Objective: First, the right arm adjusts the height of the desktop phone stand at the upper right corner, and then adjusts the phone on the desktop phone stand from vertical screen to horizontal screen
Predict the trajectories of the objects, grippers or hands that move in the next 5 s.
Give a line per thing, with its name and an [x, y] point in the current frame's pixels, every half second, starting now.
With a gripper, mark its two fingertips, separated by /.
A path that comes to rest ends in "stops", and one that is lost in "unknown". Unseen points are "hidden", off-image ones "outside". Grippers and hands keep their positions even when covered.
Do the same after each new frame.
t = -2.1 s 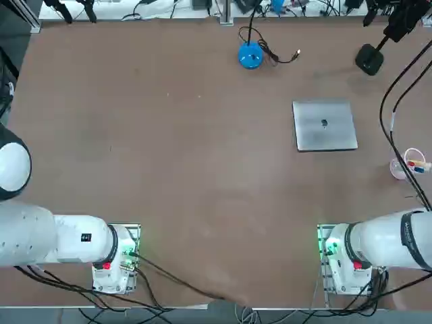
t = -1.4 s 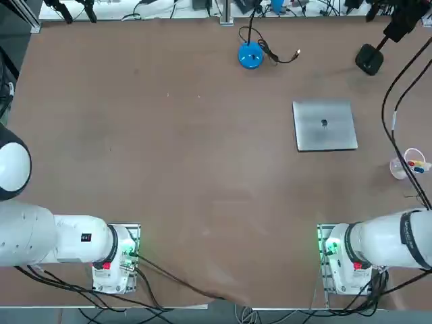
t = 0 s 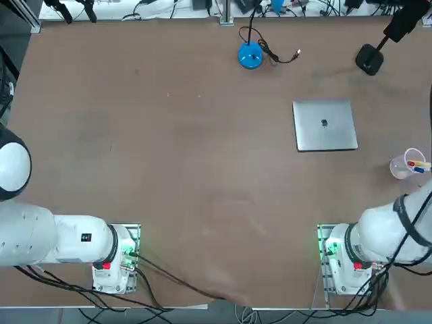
black phone: [407, 19] [407, 19] [407, 19] [407, 19] [407, 19] [407, 19] [405, 21] [400, 28] [395, 34] [392, 37] [392, 37]
black phone stand: [383, 44] [383, 44] [383, 44] [383, 44] [383, 44] [383, 44] [383, 45] [381, 47] [379, 49] stops
right gripper: outside outside outside outside outside outside outside [404, 7]/[409, 9] [397, 16]/[402, 18] [392, 21]/[398, 23] [392, 20]/[397, 22]

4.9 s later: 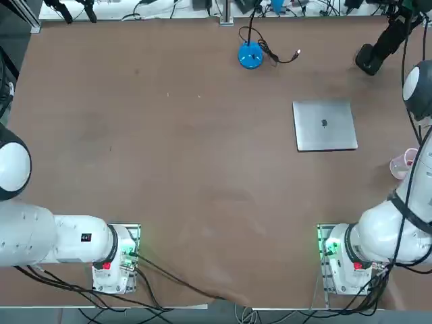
right gripper: [391, 21]/[397, 23] [393, 19]/[398, 21] outside outside outside outside outside outside [379, 24]/[385, 24] [380, 27]/[386, 27] [382, 29]/[387, 29]

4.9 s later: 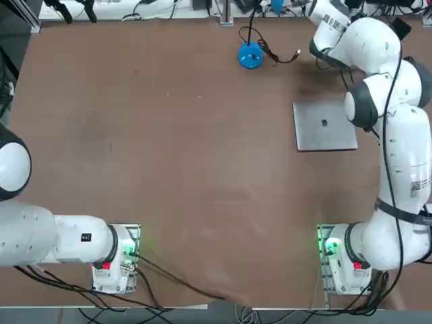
right gripper: [381, 29]/[387, 29] [383, 30]/[388, 30] [384, 31]/[389, 31] [385, 31]/[391, 31] [386, 31]/[391, 31] [388, 30]/[394, 30] [391, 30]/[396, 30] [393, 30]/[399, 30] [395, 30]/[400, 30] [397, 31]/[403, 31] [400, 32]/[405, 32]

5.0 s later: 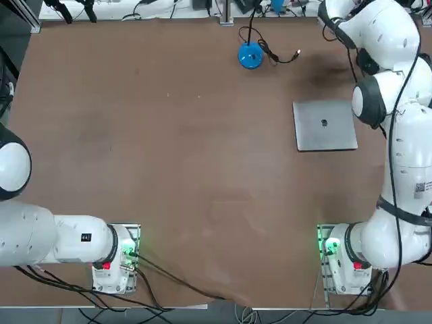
right gripper: [400, 32]/[405, 32] [401, 34]/[406, 34] [402, 35]/[407, 35] [403, 36]/[408, 36] [403, 36]/[408, 36] [402, 36]/[408, 36] [400, 33]/[405, 33] [396, 28]/[401, 28] [385, 22]/[391, 22] [375, 14]/[382, 14] outside

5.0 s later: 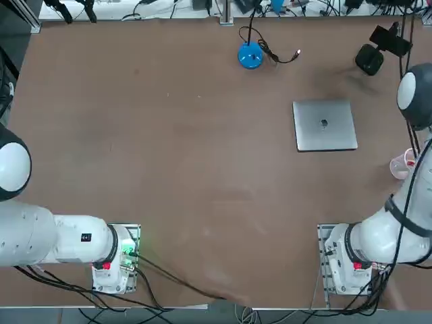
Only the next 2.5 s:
right gripper: outside outside outside [373, 15]/[398, 11] [376, 22]/[400, 18] [377, 25]/[401, 22]

